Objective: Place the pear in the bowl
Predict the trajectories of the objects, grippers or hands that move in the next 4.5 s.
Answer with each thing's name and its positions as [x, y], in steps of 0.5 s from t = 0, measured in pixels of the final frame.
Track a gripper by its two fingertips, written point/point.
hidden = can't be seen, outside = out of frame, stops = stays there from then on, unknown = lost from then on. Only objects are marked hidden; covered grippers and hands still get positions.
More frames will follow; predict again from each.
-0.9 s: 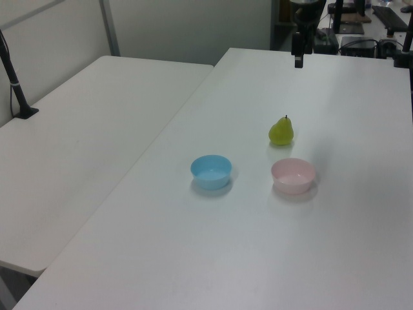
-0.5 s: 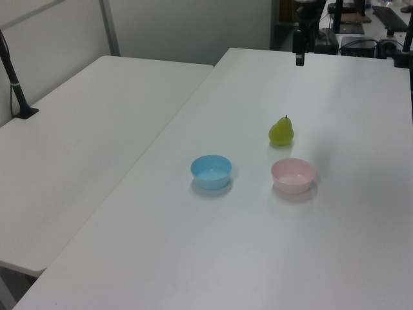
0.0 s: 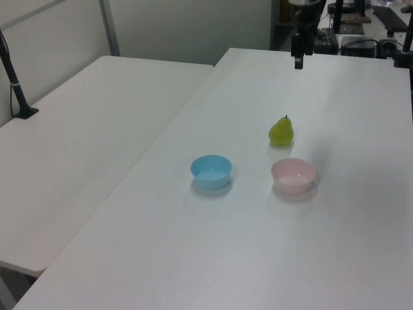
green pear: [281, 132] [281, 132] [281, 132] [281, 132] [277, 112] [281, 119] [286, 146] [291, 171] stops
gripper: [308, 57]/[299, 69] [294, 84]/[289, 99] [283, 115]/[280, 131] [281, 128]/[279, 144] [276, 110]/[274, 122] [279, 118]/[280, 131] [282, 143]/[287, 157] [284, 162]/[291, 180] [278, 139]/[281, 159] [286, 83]/[278, 97]

